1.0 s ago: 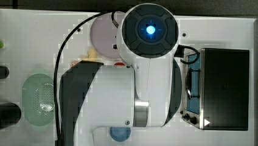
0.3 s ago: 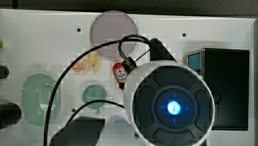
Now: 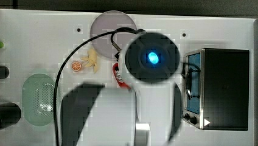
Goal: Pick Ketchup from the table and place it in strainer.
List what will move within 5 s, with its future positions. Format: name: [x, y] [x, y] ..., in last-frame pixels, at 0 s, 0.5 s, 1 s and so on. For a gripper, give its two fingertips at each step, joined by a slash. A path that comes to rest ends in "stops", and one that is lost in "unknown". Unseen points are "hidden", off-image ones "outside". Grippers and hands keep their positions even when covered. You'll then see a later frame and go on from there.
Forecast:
red ketchup bottle: [120, 75] hidden hidden hidden [120, 75] [120, 75] [117, 79] [115, 83] [112, 86] [68, 92] [57, 93]
gripper: [145, 83]/[125, 63] [139, 80]/[119, 72] [136, 71]/[117, 70] [133, 75]/[116, 77] [131, 82]/[115, 84] [131, 80]/[116, 83] [129, 79]/[118, 81] [131, 79]/[118, 81] [115, 80]/[99, 82] [70, 93]/[54, 94] [42, 103]/[26, 102]

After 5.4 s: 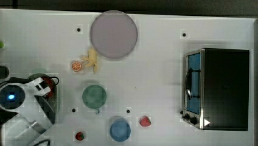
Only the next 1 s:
gripper: [44, 100]/[23, 98] [57, 107]/[39, 102] [71, 87]/[49, 76]

